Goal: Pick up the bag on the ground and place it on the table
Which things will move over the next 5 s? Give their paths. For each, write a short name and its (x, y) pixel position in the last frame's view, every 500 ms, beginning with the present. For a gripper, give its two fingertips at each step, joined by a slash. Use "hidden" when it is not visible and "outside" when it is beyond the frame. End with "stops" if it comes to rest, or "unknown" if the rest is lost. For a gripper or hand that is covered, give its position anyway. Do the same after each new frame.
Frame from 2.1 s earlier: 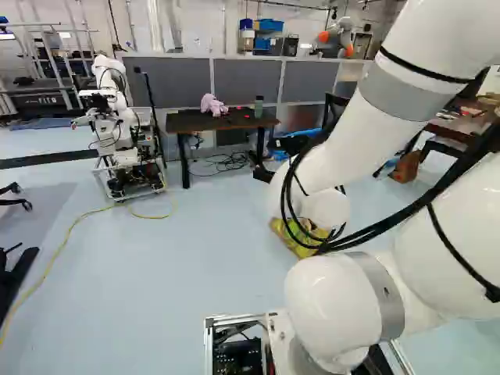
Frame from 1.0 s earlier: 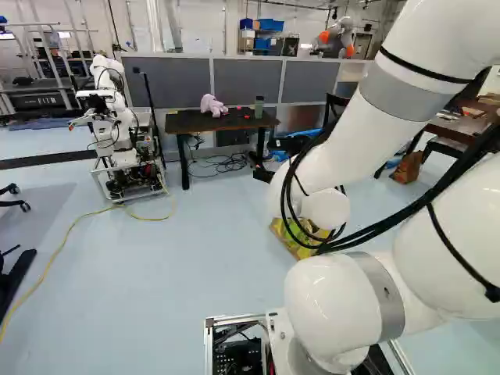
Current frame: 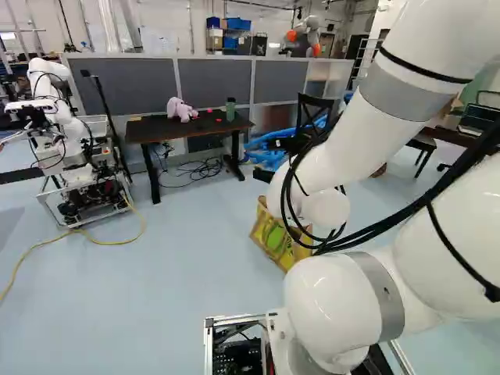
yellow lemon-print tote bag: (282, 235) (278, 241) (268, 251) (259, 260) (257, 264) stops
robot's right gripper: (258, 168)/(292, 167) (258, 168)/(292, 167) (258, 168)/(292, 167) (258, 168)/(292, 167) (258, 167)/(292, 166) (257, 164)/(290, 163) (255, 166)/(286, 165) (252, 173)/(281, 171) (249, 179)/(277, 177) (243, 191)/(270, 187) (241, 203)/(266, 198)

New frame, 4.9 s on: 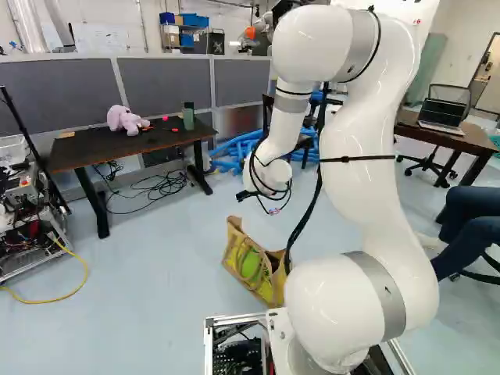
robot's right gripper: (241, 200)/(267, 196) (240, 212)/(265, 206) (241, 221)/(263, 209) (242, 228)/(261, 212) (242, 233)/(260, 217) (243, 238)/(260, 222) (245, 241)/(262, 226) (246, 246)/(263, 231) (245, 252)/(262, 237) (245, 258)/(261, 243) (244, 263)/(260, 249)

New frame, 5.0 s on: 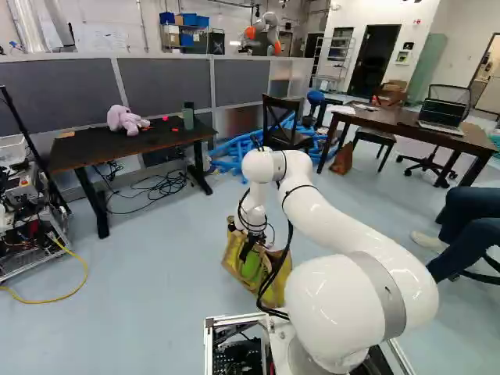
robot's right gripper: (244, 263)/(260, 249) (246, 266)/(258, 254) (252, 262)/(252, 261) (252, 260)/(252, 260) (252, 257)/(253, 256) (252, 253)/(253, 252) (251, 254)/(252, 253) (251, 253)/(251, 253) (252, 257)/(253, 257) (255, 260)/(255, 260) (256, 252)/(256, 252)

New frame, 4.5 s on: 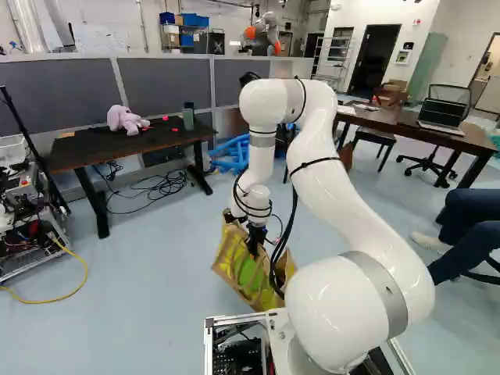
yellow lemon-print tote bag: (255, 264) (255, 258) (256, 252) (257, 248) (258, 245) (259, 241) (260, 236) (261, 230) (262, 224) (263, 218) (265, 212)
robot's right gripper: (255, 260)/(255, 260) (256, 252)/(256, 252) (256, 245)/(256, 244) (256, 239)/(257, 239) (257, 235)/(258, 234) (258, 230)/(259, 230) (259, 225)/(260, 225) (260, 220)/(261, 219) (261, 213)/(262, 213) (262, 207)/(263, 206) (263, 200)/(264, 199)

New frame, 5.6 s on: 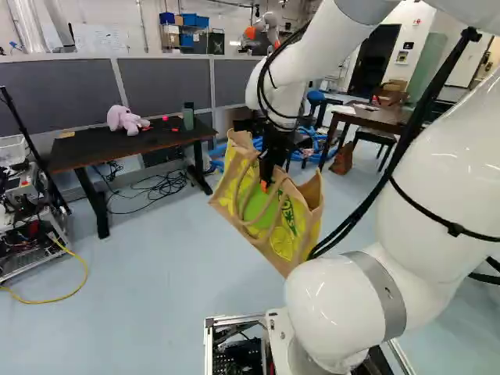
yellow lemon-print tote bag: (267, 204) (271, 196) (275, 188) (278, 181) (281, 176) stops
robot's right gripper: (265, 192)/(266, 191) (267, 184)/(268, 184) (268, 176)/(269, 175) (271, 166)/(272, 165) (274, 157)/(275, 157) stops

